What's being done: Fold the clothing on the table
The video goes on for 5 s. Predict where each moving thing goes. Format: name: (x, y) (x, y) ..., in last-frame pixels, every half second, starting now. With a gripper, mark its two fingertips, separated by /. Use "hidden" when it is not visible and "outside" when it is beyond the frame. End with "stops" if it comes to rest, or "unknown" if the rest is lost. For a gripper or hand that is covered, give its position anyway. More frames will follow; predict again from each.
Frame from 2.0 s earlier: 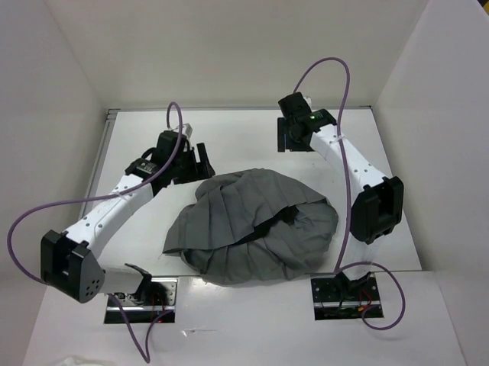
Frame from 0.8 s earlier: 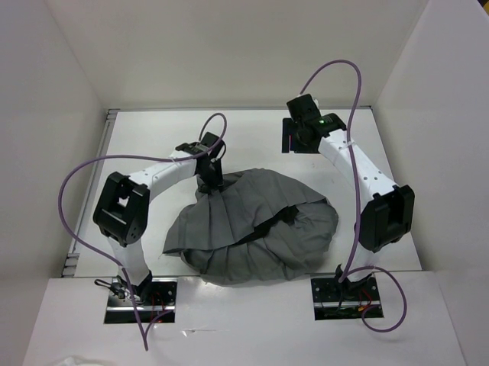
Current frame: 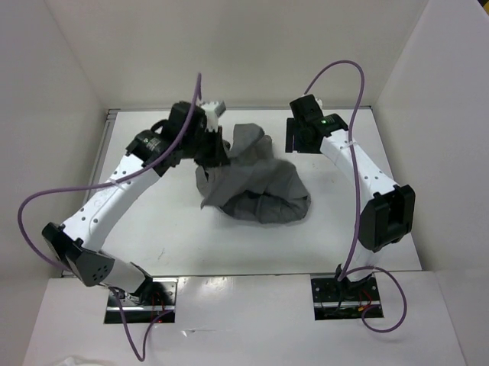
grey pleated skirt: (253, 178) (243, 190) (243, 191) (243, 191) (240, 192) (236, 206) (236, 207) (236, 207) (232, 203) (231, 176) (233, 188)
robot's left gripper: (229, 162)/(229, 162) (202, 162)/(225, 164) (207, 158)/(228, 159) (232, 165)/(232, 165) (232, 152)/(235, 153) (196, 200)/(214, 200) (187, 181)/(205, 177) (185, 185)/(203, 181) (181, 185)/(198, 180) (160, 161)/(175, 151) (164, 168)/(178, 158)
robot's right gripper: (293, 150)/(313, 151) (290, 150)/(309, 151) (286, 149)/(305, 150) (287, 148)/(306, 150) (289, 146)/(308, 147) (270, 150)/(284, 150) (237, 173)/(247, 168) (235, 168)/(245, 162) (241, 163)/(241, 163) (229, 125)/(229, 125) (217, 135)/(217, 135)

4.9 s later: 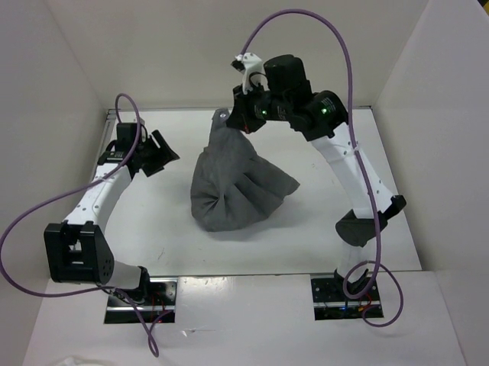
grey pleated skirt: (236, 181) (219, 211) (256, 214) (268, 207) (269, 205) (270, 206) (271, 207) (275, 207) (245, 191) (245, 195) (254, 210)
robot's left gripper: (164, 166)/(178, 156) (159, 166)/(173, 156) (157, 167)/(171, 156) (188, 184)/(199, 176) (214, 183)/(220, 179) (214, 194)/(221, 190) (221, 196)/(226, 192) (232, 190)/(232, 190) (209, 142)/(209, 142) (202, 158)/(202, 158) (200, 173)/(200, 173)
robot's right gripper: (226, 124)/(226, 124) (213, 161)/(213, 161) (256, 110)/(256, 110) (272, 141)/(272, 141) (278, 140)/(278, 140) (282, 140)/(282, 140) (286, 142)/(286, 142) (290, 144)/(290, 144) (304, 148)/(304, 148) (302, 144)/(302, 144) (298, 149)/(298, 149)

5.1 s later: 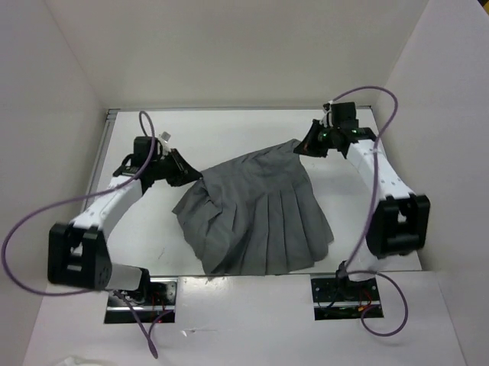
grey pleated skirt: (256, 213) (254, 213) (253, 213) (253, 213) (254, 213) (253, 209) (252, 202) (249, 202) (244, 213) (244, 202) (244, 201)
robot's left gripper: (199, 176)/(201, 174) (196, 160)/(198, 158) (210, 163)/(214, 160) (210, 172)/(215, 169) (219, 173)/(219, 173) (212, 145)/(212, 145) (196, 162)/(196, 162) (174, 179)/(174, 179) (194, 153)/(194, 153) (192, 149)/(200, 143) (190, 160)/(192, 158)
robot's right gripper: (296, 151)/(296, 151) (301, 158)/(301, 158) (301, 158)/(301, 158) (302, 157)/(302, 157) (301, 157)/(301, 157) (308, 151)/(308, 151) (317, 146)/(317, 146) (320, 167)/(320, 167) (297, 144)/(297, 144) (294, 142)/(304, 147) (283, 154)/(283, 154)

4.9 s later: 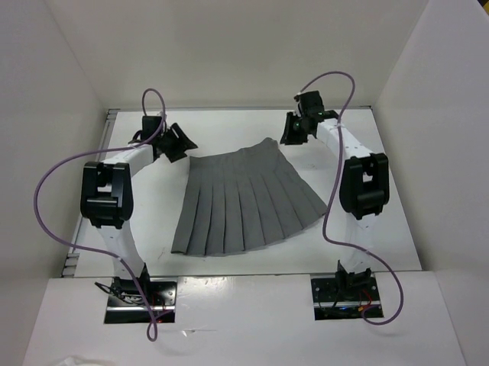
grey pleated skirt: (244, 201) (243, 204) (242, 207) (241, 210) (241, 210) (241, 210) (243, 180) (251, 93) (247, 117) (255, 171) (260, 197)
robot's left gripper: (187, 154)/(196, 146) (198, 168)/(198, 168) (185, 167)/(196, 161) (187, 161)/(198, 158) (198, 164)/(203, 162) (205, 163)/(205, 163) (205, 160)/(205, 160) (195, 67)/(195, 67) (201, 170)/(201, 170) (197, 183)/(197, 183) (208, 164)/(208, 164)
robot's right gripper: (282, 142)/(285, 143) (284, 174)/(284, 174) (278, 185)/(286, 186) (281, 144)/(291, 146) (286, 147)/(297, 149) (283, 159)/(293, 162) (282, 163)/(282, 163) (302, 62)/(303, 63) (292, 178)/(293, 178) (292, 213)/(293, 214) (301, 198)/(302, 198)

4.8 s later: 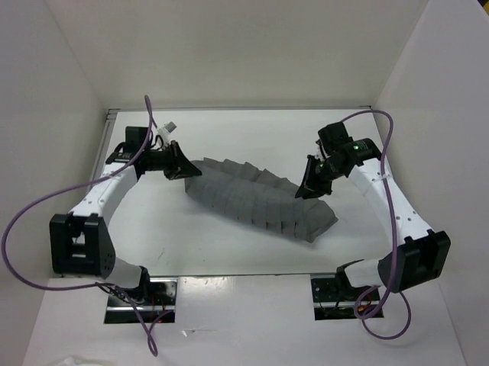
grey pleated skirt: (259, 198) (260, 195) (262, 191) (262, 191) (262, 191) (258, 184) (256, 177) (256, 173) stops
robot's left gripper: (200, 173)/(200, 173) (217, 159)/(217, 159) (226, 149)/(226, 149) (215, 147)/(229, 140) (194, 156)/(210, 152) (195, 165)/(212, 162) (196, 159)/(211, 162) (204, 177)/(211, 178) (201, 185)/(204, 184) (185, 177)/(200, 174) (173, 189)/(186, 178)
robot's right gripper: (298, 197)/(299, 197) (302, 194)/(304, 195) (308, 191)/(309, 192) (310, 161)/(322, 166) (281, 200)/(281, 200) (292, 208)/(292, 208) (288, 176)/(288, 176) (292, 178)/(292, 178) (299, 177)/(299, 177) (301, 173)/(304, 174) (281, 148)/(281, 148)

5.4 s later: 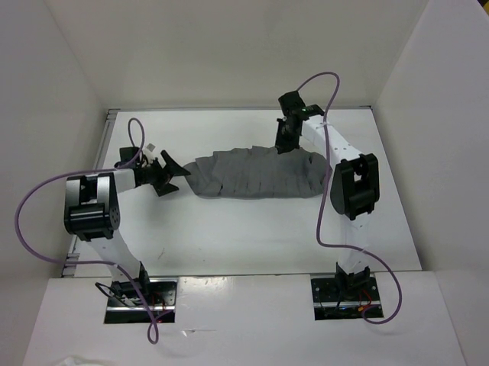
robot's left gripper: (179, 188)/(190, 174) (205, 182)/(215, 170) (217, 182)/(217, 182) (213, 171)/(213, 171) (213, 169)/(213, 169) (229, 148)/(229, 148) (224, 146)/(224, 146) (229, 146)/(229, 146) (254, 152)/(254, 152) (275, 160)/(278, 158) (281, 154)/(291, 146)
robot's right gripper: (279, 152)/(279, 152) (282, 154)/(282, 154) (278, 165)/(278, 165) (261, 180)/(261, 180) (256, 192)/(256, 192) (239, 187)/(239, 187) (268, 166)/(275, 167) (301, 183)/(308, 186) (293, 183)/(296, 184) (286, 184)/(288, 185) (297, 180)/(301, 182)

